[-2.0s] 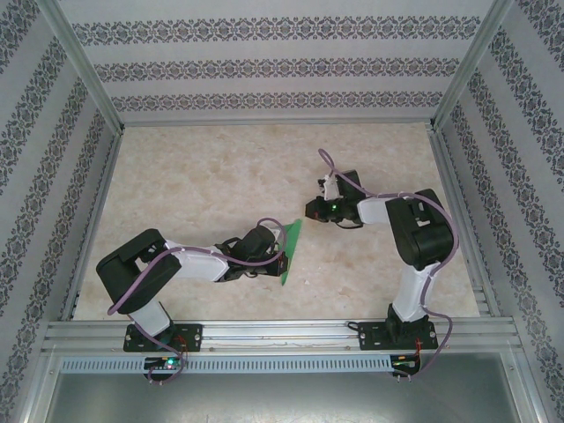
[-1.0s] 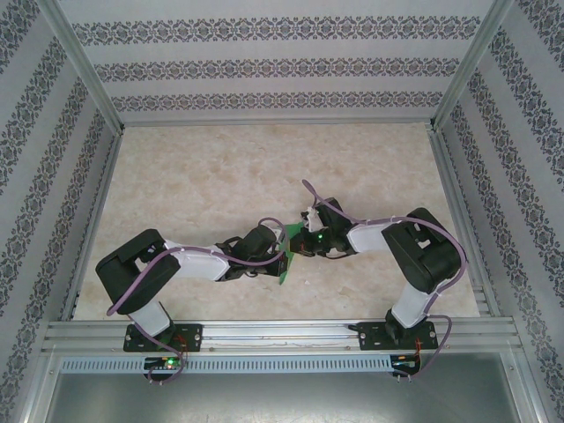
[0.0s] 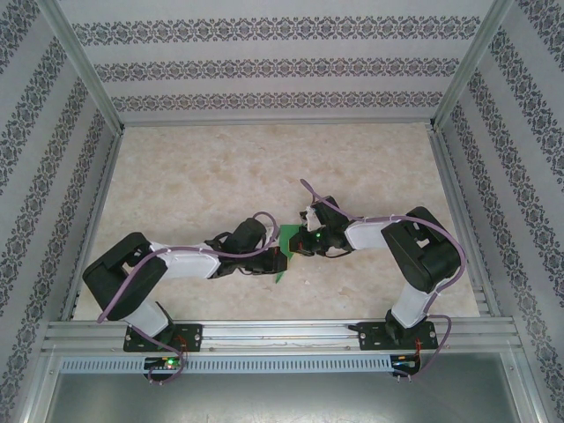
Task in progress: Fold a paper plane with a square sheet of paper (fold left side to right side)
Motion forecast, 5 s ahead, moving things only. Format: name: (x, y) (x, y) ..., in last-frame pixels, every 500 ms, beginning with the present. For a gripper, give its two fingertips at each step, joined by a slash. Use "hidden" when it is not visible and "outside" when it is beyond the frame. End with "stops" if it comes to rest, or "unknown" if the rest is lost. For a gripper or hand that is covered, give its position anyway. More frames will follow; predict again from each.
robot's left gripper: (287, 266)/(288, 266) (287, 271)/(288, 271) (286, 273)/(287, 273) (287, 275)/(288, 275) (288, 276)/(289, 276) (288, 279)/(288, 279) (287, 282)/(287, 282) (287, 284)/(287, 284) (284, 286)/(284, 286) (285, 265)/(286, 265) (284, 272)/(284, 272)

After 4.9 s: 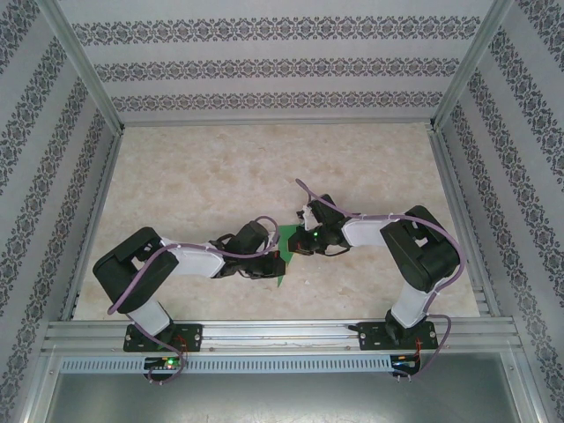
robot's left gripper: (285, 271)/(285, 271) (284, 272)/(284, 272) (283, 272)/(283, 272) (296, 254)/(296, 254) (293, 260)/(293, 260) (291, 263)/(291, 263) (288, 266)/(288, 266) (285, 269)/(285, 269) (280, 280)/(280, 280) (276, 275)/(276, 275) (286, 259)/(286, 259)
robot's right gripper: (288, 251)/(288, 251) (289, 238)/(289, 238) stops

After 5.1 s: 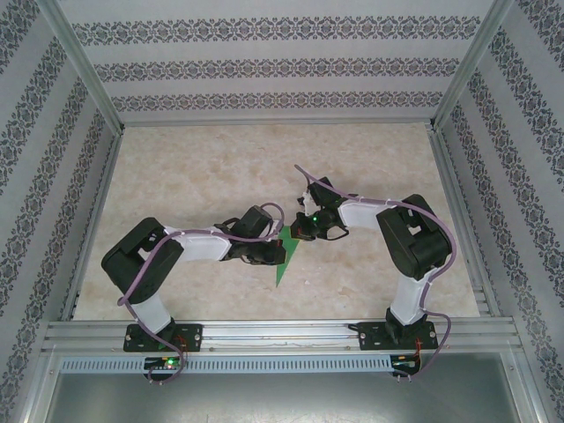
green paper plane: (285, 248) (285, 248) (285, 248) (285, 247) (289, 245) (295, 244) (300, 242) (300, 242) (300, 242) (309, 232) (280, 223)
robot's left gripper: (284, 260)/(284, 260) (282, 261)/(282, 261) (282, 261)/(282, 261) (280, 258)/(280, 258) (281, 258)/(281, 258) (292, 259)/(292, 259) (292, 251)/(297, 250) (246, 236)/(251, 233) (232, 243)/(238, 240) (217, 232)/(227, 228) (210, 226)/(223, 221)
robot's right gripper: (292, 237)/(292, 237) (294, 235)/(294, 235) (291, 239)/(291, 239) (297, 236)/(297, 236) (312, 224)/(312, 224) (328, 212)/(332, 213) (321, 234)/(335, 236) (295, 239)/(315, 237) (300, 240)/(308, 239) (319, 226)/(319, 226) (292, 218)/(292, 218)

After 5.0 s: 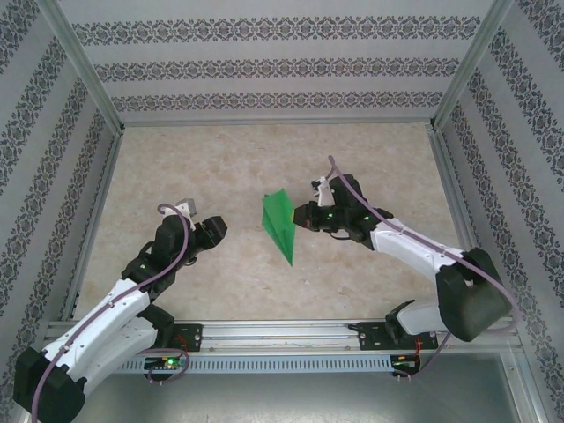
green paper plane: (280, 223) (285, 247) (285, 246) (286, 245) (286, 245) (286, 245) (285, 245) (285, 245) (285, 246) (287, 241) (305, 199)
robot's left gripper: (210, 226)/(223, 221) (213, 228)/(225, 223) (215, 233)/(227, 228) (214, 234)/(228, 228) (205, 230)/(222, 224) (204, 230)/(221, 224) (202, 233)/(219, 227) (201, 235)/(218, 229) (201, 235)/(218, 229) (199, 236)/(218, 230) (200, 237)/(225, 234)
robot's right gripper: (291, 218)/(291, 218) (293, 242)/(293, 242) (296, 243)/(298, 244) (300, 237)/(306, 239) (289, 243)/(303, 243) (282, 253)/(296, 251) (280, 255)/(292, 253) (283, 255)/(292, 254) (286, 257)/(291, 256) (289, 251)/(289, 251) (306, 208)/(306, 208)

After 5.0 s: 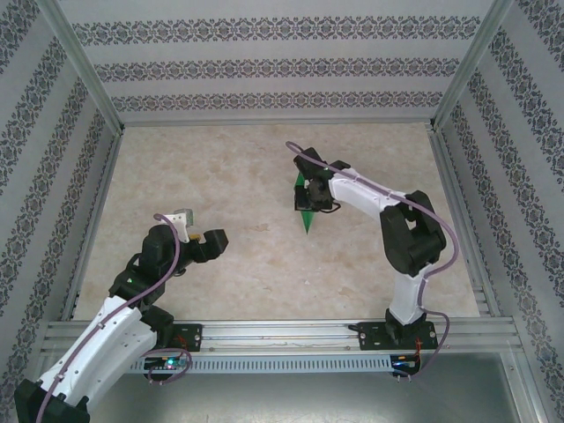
robot's left gripper: (200, 236)/(224, 233) (201, 236)/(226, 235) (201, 236)/(226, 234) (199, 235)/(225, 232) (200, 237)/(227, 232) (199, 233)/(225, 229) (166, 214)/(198, 208) (144, 221)/(178, 215) (151, 220)/(183, 215) (153, 217)/(185, 212) (152, 216)/(184, 211)
robot's right gripper: (305, 208)/(305, 208) (309, 208)/(310, 208) (307, 209)/(312, 209) (305, 208)/(315, 208) (307, 206)/(318, 206) (304, 203)/(319, 203) (335, 193)/(364, 193) (372, 208)/(404, 213) (368, 197)/(397, 200) stops

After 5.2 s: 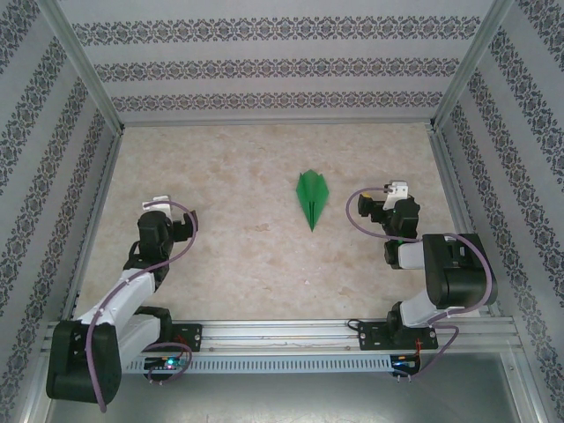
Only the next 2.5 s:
robot's left gripper: (156, 216)/(188, 213) (170, 206)/(200, 205) (178, 194)/(207, 198) (177, 200)/(205, 204) (170, 197)/(199, 199) (170, 197)/(199, 199)

